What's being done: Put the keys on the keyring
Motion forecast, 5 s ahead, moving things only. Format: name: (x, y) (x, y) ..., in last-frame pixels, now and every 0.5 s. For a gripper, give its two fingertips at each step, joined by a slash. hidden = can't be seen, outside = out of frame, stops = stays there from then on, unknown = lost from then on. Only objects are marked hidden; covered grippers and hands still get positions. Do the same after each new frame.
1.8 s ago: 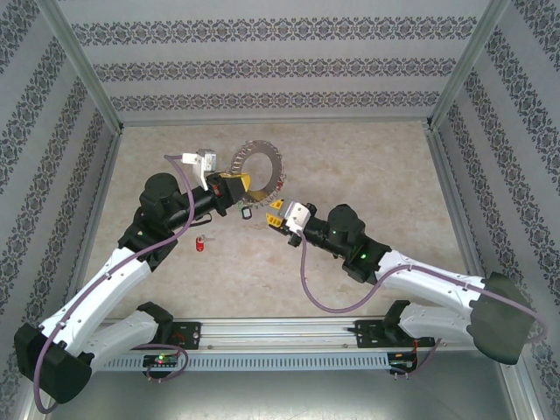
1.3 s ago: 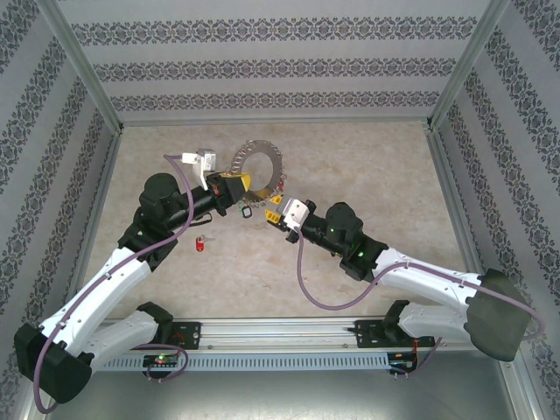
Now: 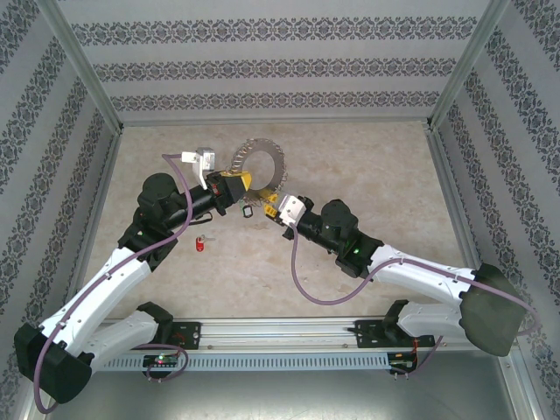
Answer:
metal keyring disc with small rings: (258, 171) (256, 171) (254, 170) (268, 182) (280, 211) (290, 251) stops
robot's left gripper: (249, 175)/(250, 176) (249, 175)/(251, 176) (244, 173)/(246, 173) (243, 185)/(253, 185) (233, 201)/(250, 207) (266, 208)/(273, 232) (289, 232)/(290, 248) (286, 239)/(286, 242) stops
robot's right gripper: (265, 204)/(267, 200) (267, 200)/(267, 200) (268, 199)/(268, 199) (275, 201)/(275, 200) (302, 208)/(302, 208) (298, 234)/(298, 233) (293, 241)/(293, 241) (291, 241)/(291, 241) stops

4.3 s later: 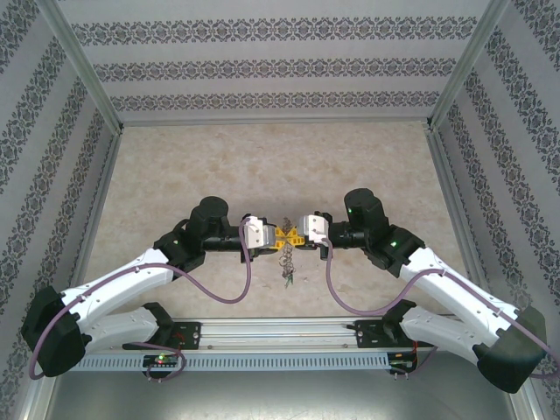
metal keyring disc with small rings: (287, 249) (287, 249) (287, 249) (287, 250) (286, 250) (285, 249) (273, 241) (266, 241) (239, 201) (193, 178) (161, 179)
robot's left gripper: (285, 238)/(285, 243) (285, 237)/(286, 243) (285, 236)/(285, 244) (285, 236)/(285, 244) (285, 237)/(285, 243) (285, 239)/(286, 240) (268, 230)/(268, 230) (259, 231)/(259, 231) (228, 186)/(228, 186) (182, 155)/(183, 156) (150, 157)/(151, 157)
robot's right gripper: (287, 239)/(287, 239) (287, 239)/(287, 239) (287, 239)/(287, 239) (288, 241)/(288, 240) (287, 240)/(287, 240) (287, 240)/(287, 240) (290, 245)/(291, 229) (283, 241)/(285, 225) (271, 246)/(275, 230) (250, 258)/(253, 245) (196, 244)/(202, 234)

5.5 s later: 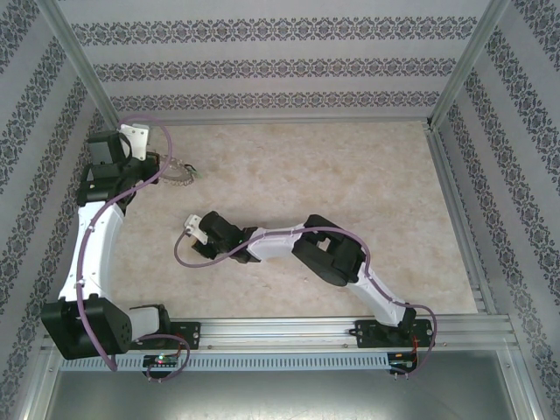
metal keyring disc with small rings: (173, 171) (171, 178) (178, 186) (239, 205) (252, 226) (255, 231) (254, 239) (254, 239) (254, 236) (255, 236) (254, 241)
key with red tag: hidden (246, 245) (307, 233) (317, 238) (317, 238) (317, 238) (317, 238) (317, 238) (317, 238) (315, 240) hidden
robot's left gripper: (154, 156)/(154, 156) (159, 160)/(160, 161) (175, 166)/(175, 166) (230, 194)/(230, 194) (247, 216)/(247, 216) (251, 223)/(251, 223) (252, 224)/(252, 225) stops
robot's right gripper: (197, 242)/(201, 236) (245, 240)/(247, 237) (304, 245)/(310, 242) (332, 225)/(339, 227) (329, 231)/(333, 237) (325, 239)/(328, 242) (324, 240)/(327, 243) (321, 235)/(325, 238) (321, 240)/(325, 243) (323, 241)/(323, 241) (322, 221)/(323, 221)

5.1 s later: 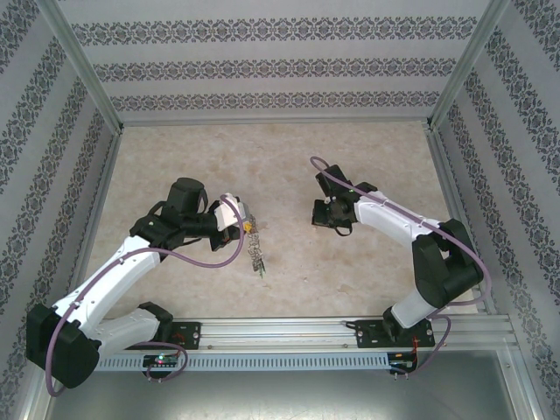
metal keyring disc with small rings: (254, 242) (256, 235) (263, 235) (252, 241) (248, 241) (248, 241) (250, 242) (252, 241) (255, 244) (259, 244) (264, 239)
key with red tag: hidden (306, 227) (300, 260) (300, 260) (300, 260) (300, 260) (301, 260) (301, 260) (298, 249) (288, 234) (271, 231)
robot's left gripper: (250, 227)/(250, 228) (252, 221)/(252, 222) (258, 219)/(258, 219) (248, 227)/(248, 227) (247, 230)/(247, 231) (247, 231)/(247, 232) (247, 231)/(247, 231) (247, 231)/(247, 232) (248, 230)/(248, 230) (258, 233)/(258, 233) (261, 228)/(262, 228)
robot's right gripper: (321, 221)/(322, 221) (312, 206)/(313, 206) (318, 212)/(323, 211) (314, 257)/(324, 259) (303, 255)/(311, 258) (304, 257)/(311, 259) (306, 260)/(311, 261) (310, 259)/(310, 259) (300, 238)/(301, 237) (286, 232)/(287, 232) (272, 227)/(272, 227)

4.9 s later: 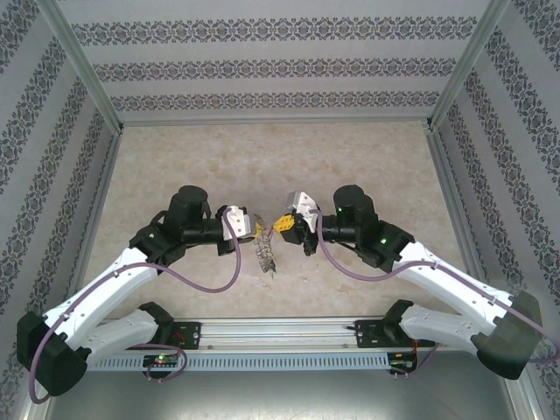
metal keyring disc with small rings: (263, 243) (265, 231) (265, 231) (266, 230) (266, 227) (268, 225) (273, 228) (277, 231) (282, 234) (285, 236) (288, 237)
key with red tag: (271, 232) (270, 227) (271, 224) (271, 221) (272, 218) (273, 217) (278, 220) (283, 224) (288, 227) (290, 230) (292, 232)
robot's left gripper: (261, 231)/(261, 231) (263, 220)/(263, 221) (265, 221)/(265, 221) (264, 218)/(265, 218) (264, 213)/(264, 213) (267, 210)/(268, 211) (272, 215)/(273, 216) (278, 219)/(278, 220) (281, 220)/(281, 221) (283, 223)/(284, 223) (287, 224)/(287, 225)
robot's right gripper: (275, 228)/(275, 228) (270, 225)/(270, 224) (268, 221)/(268, 220) (273, 211)/(273, 211) (272, 210)/(272, 210) (273, 211)/(275, 207) (293, 216)/(294, 208) (289, 217)/(290, 211) (300, 220)/(302, 211) (292, 222)/(293, 217) (294, 226)/(295, 219)

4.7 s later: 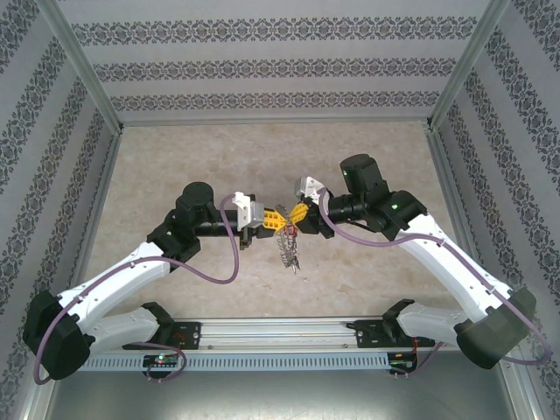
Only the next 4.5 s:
robot's right gripper: (290, 223)/(290, 219) (303, 226)/(304, 217) (296, 226)/(296, 218) (297, 225)/(297, 216) (296, 226)/(296, 219) (296, 227)/(295, 221) (294, 229)/(294, 220) (293, 229)/(292, 221) (292, 226)/(292, 226) (292, 216)/(292, 216)

